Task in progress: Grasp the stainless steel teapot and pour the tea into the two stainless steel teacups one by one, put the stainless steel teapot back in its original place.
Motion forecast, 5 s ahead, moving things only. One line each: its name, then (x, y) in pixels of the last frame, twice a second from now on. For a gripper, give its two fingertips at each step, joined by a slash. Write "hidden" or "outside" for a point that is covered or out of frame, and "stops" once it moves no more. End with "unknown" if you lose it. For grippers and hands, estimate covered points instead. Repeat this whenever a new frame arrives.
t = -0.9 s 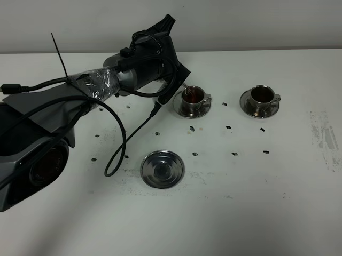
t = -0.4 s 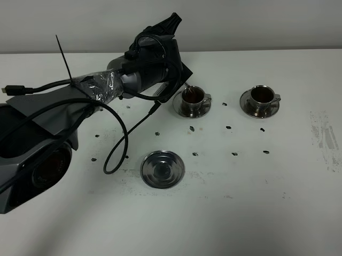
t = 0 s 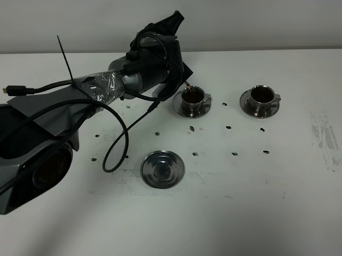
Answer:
stainless steel teapot: (166, 61) (166, 64) (163, 67) (160, 71) (153, 77) (144, 85) (141, 95) (149, 96) (162, 100) (166, 132) (163, 148)
black robot gripper: (151, 52)/(155, 55) (148, 57)/(153, 60) (143, 64)/(147, 68) (136, 74)/(139, 78) (127, 86)/(131, 90) (121, 100)/(126, 104) (120, 112)/(126, 115) (127, 114)/(133, 117) (135, 119)/(141, 123) (136, 151)/(142, 155) (132, 165)/(139, 169)

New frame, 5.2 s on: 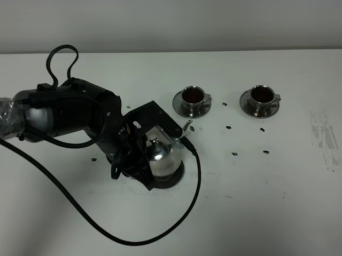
black robot gripper: (131, 170)/(137, 174) (133, 172)/(139, 176) (132, 173)/(140, 177) (128, 170)/(143, 178) (116, 162)/(133, 171) (72, 137)/(93, 148) outside outside outside outside outside

